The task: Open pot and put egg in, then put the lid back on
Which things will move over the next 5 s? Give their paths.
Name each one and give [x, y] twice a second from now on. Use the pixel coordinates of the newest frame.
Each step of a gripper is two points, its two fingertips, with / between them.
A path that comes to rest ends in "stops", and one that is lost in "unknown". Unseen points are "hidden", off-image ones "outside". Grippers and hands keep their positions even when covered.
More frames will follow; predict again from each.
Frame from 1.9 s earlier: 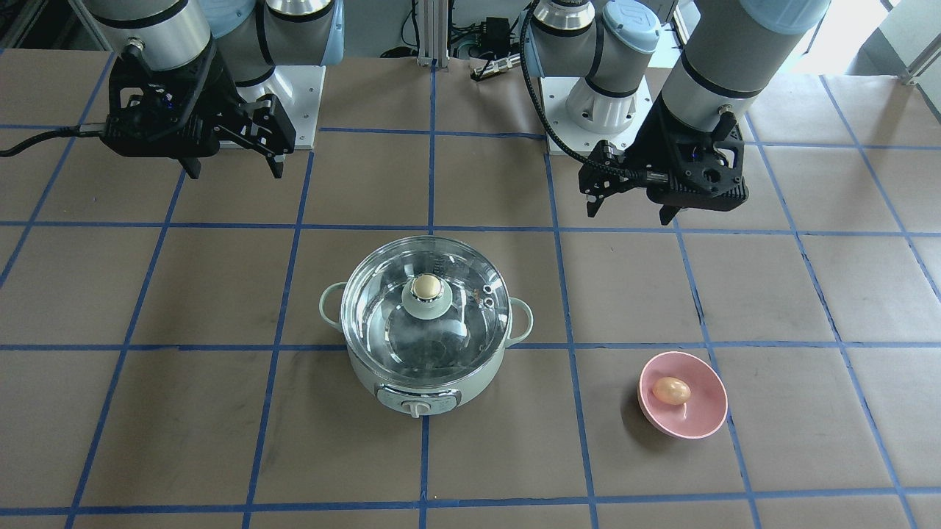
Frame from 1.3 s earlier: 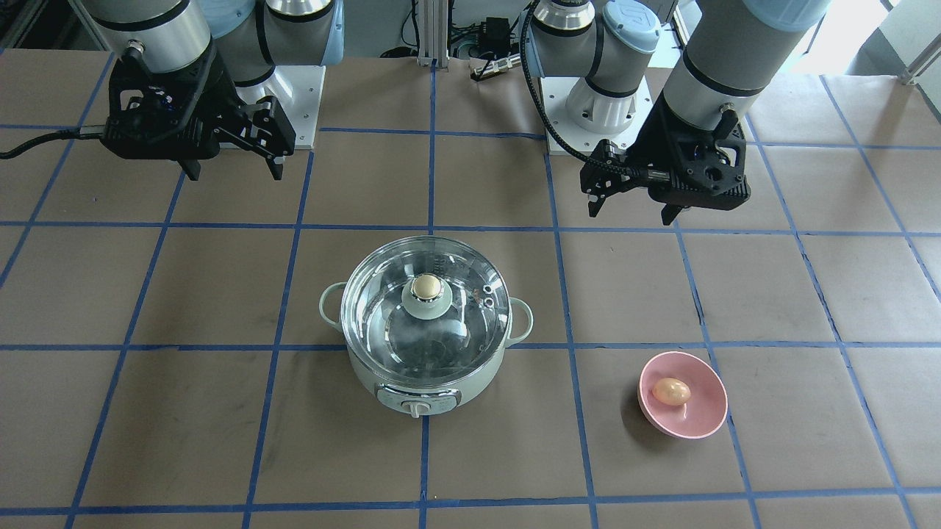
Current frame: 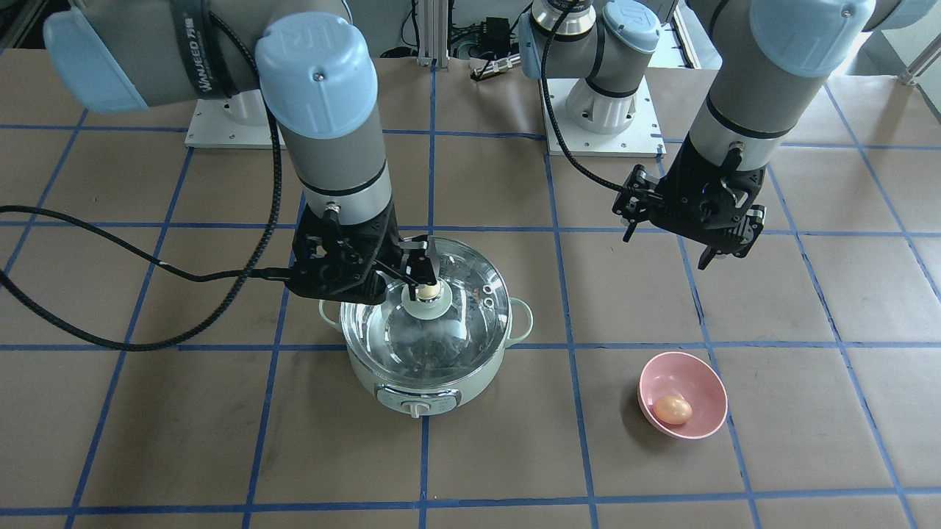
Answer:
glass pot lid: [426, 306] [426, 306] [426, 306] [421, 304] [409, 300] [397, 295] [331, 251] [263, 205] [243, 191] stops
robot's left gripper: [697, 263]/[629, 239] [696, 297]/[641, 255] [703, 337]/[660, 285] [729, 371]/[689, 317] [723, 396]/[687, 342] [720, 407]/[689, 355] [710, 419]/[683, 369] [700, 420]/[678, 375] [696, 419]/[676, 373] [691, 418]/[674, 373] [687, 419]/[671, 374]
robot's right gripper: [409, 296]/[339, 287] [445, 303]/[380, 294] [458, 301]/[396, 293] [452, 302]/[406, 297] [443, 299]/[409, 295] [418, 280]/[382, 275] [329, 227]/[290, 222] [261, 180]/[220, 176] [255, 174]/[215, 171] stops

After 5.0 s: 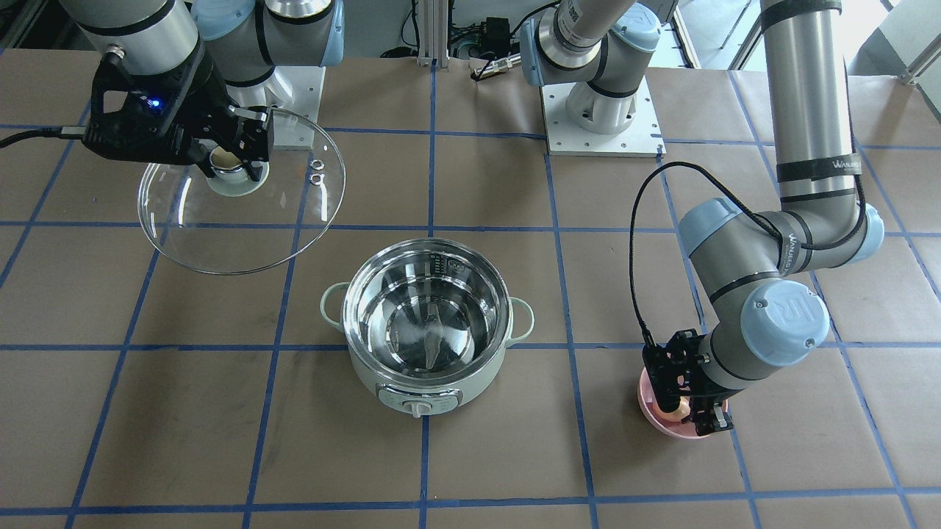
brown egg: [672, 407] [675, 408] [677, 408] [679, 408] [682, 406] [685, 396] [689, 374] [671, 350] [567, 319] [463, 287] [445, 302]
robot's left gripper: [687, 419]/[670, 374] [683, 420]/[667, 374] [681, 419]/[665, 373] [678, 419]/[663, 373] [677, 413]/[666, 380] [687, 408]/[677, 381] [702, 400]/[691, 373] [693, 369]/[680, 340] [569, 328]/[563, 300] [470, 304]/[470, 277] [452, 318]/[453, 291]

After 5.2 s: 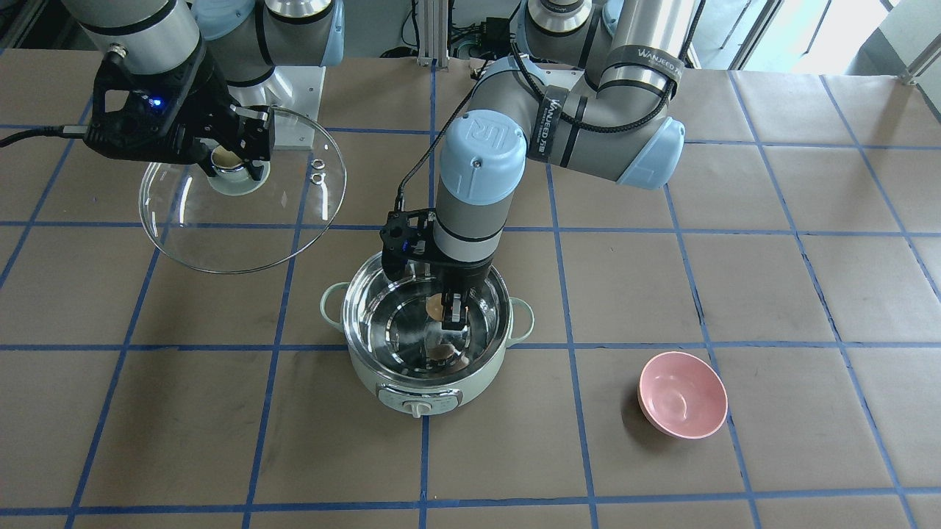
glass pot lid: [243, 191] [243, 191] [243, 191] [259, 209] [293, 247] [385, 291] [412, 296] [431, 300] stops
brown egg: [441, 307] [436, 322] [431, 336] [427, 343] [426, 341] [429, 334] stops
robot's left gripper: [449, 324]/[450, 298] [439, 338]/[441, 311] [441, 342]/[442, 301] [478, 312]/[459, 260] [536, 281]/[486, 239] [600, 250]/[534, 223] [646, 220]/[577, 204] [659, 212]/[591, 199] [661, 215]/[593, 203] stops
robot's right gripper: [257, 174]/[216, 170] [258, 174]/[217, 169] [258, 174]/[217, 169] [258, 180]/[217, 176] [306, 231]/[266, 226] [401, 276]/[364, 270] [440, 287]/[406, 281] [445, 291]/[411, 286] [445, 295]/[412, 290] [446, 298]/[413, 294] [444, 302]/[411, 298]

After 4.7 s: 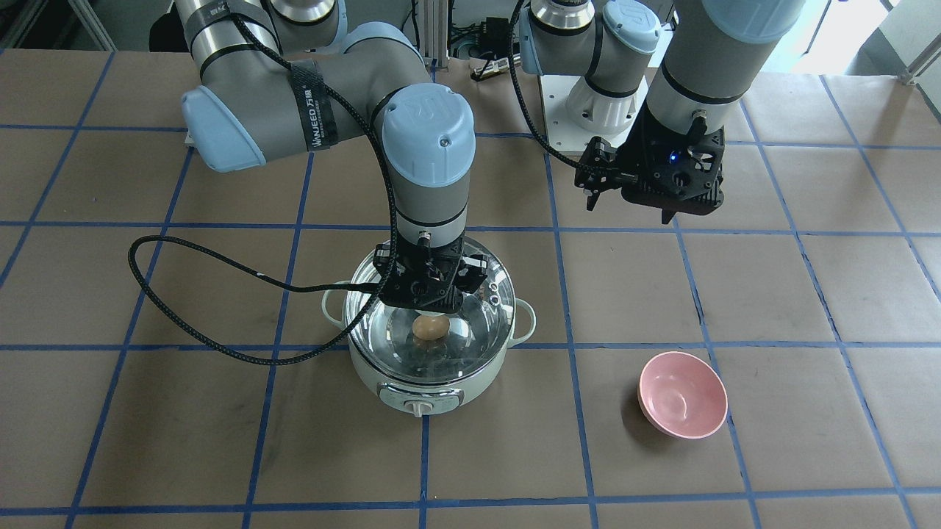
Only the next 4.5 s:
robot's right gripper: [446, 300]/[413, 295] [443, 303]/[410, 298] [443, 303]/[410, 299] [448, 303]/[406, 297] [450, 297]/[387, 288] [405, 246]/[335, 237] [317, 194]/[240, 189] [255, 161]/[178, 160] stops

